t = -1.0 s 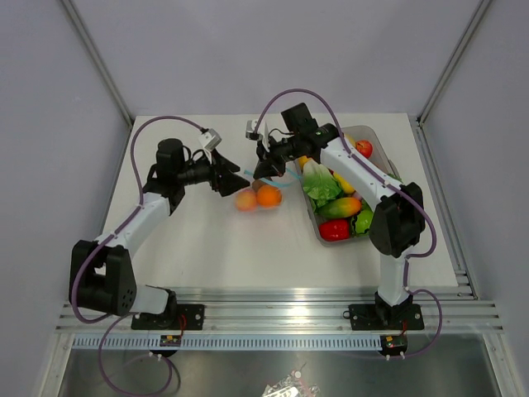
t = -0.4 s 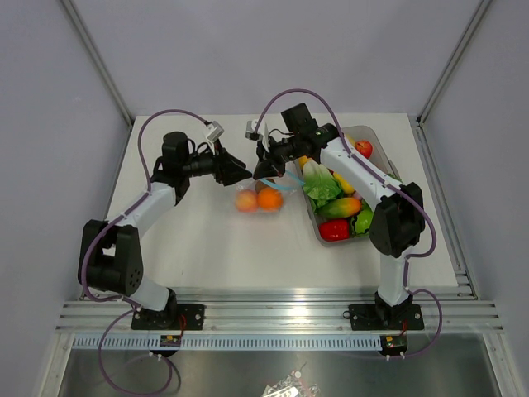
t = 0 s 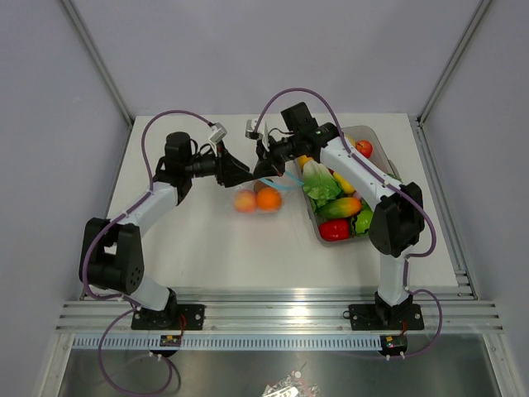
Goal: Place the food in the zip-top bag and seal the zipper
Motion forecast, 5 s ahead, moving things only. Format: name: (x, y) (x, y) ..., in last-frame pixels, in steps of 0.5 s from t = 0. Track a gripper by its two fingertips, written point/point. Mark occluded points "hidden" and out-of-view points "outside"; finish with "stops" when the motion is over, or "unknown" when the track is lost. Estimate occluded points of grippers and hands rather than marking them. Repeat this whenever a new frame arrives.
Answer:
clear zip-top bag with blue zipper: (264, 191) (264, 191) (263, 191) (260, 190) (256, 188) (253, 183) (244, 180) (239, 179) (240, 180) (248, 193) (249, 208)
peach: (245, 200) (245, 200) (243, 199) (239, 198) (237, 195) (235, 192) (229, 188) (223, 188) (225, 187) (234, 191) (234, 198)
orange: (269, 198) (269, 198) (266, 198) (262, 197) (259, 194) (254, 189) (247, 185) (241, 183) (243, 183) (251, 198) (251, 213)
dark brown fruit: (264, 186) (264, 186) (263, 186) (265, 192) (268, 198) (268, 193) (262, 190) (258, 188) (259, 188) (263, 190) (264, 196)
robot's left gripper: (250, 169)/(254, 176) (252, 173)/(252, 174) (248, 174)/(248, 174) (242, 172)/(242, 172) (229, 166)/(229, 166) (223, 162)/(223, 162) (211, 158)/(211, 158) (205, 157)/(205, 157) (204, 154)/(206, 155) (192, 142)/(210, 148) (187, 145)/(211, 150)
robot's right gripper: (254, 175)/(254, 175) (254, 175)/(254, 175) (252, 176)/(252, 176) (252, 176)/(252, 176) (256, 175)/(256, 175) (261, 175)/(261, 175) (269, 174)/(269, 174) (273, 173)/(273, 173) (272, 168)/(272, 168) (265, 174)/(271, 163) (293, 156)/(320, 142)

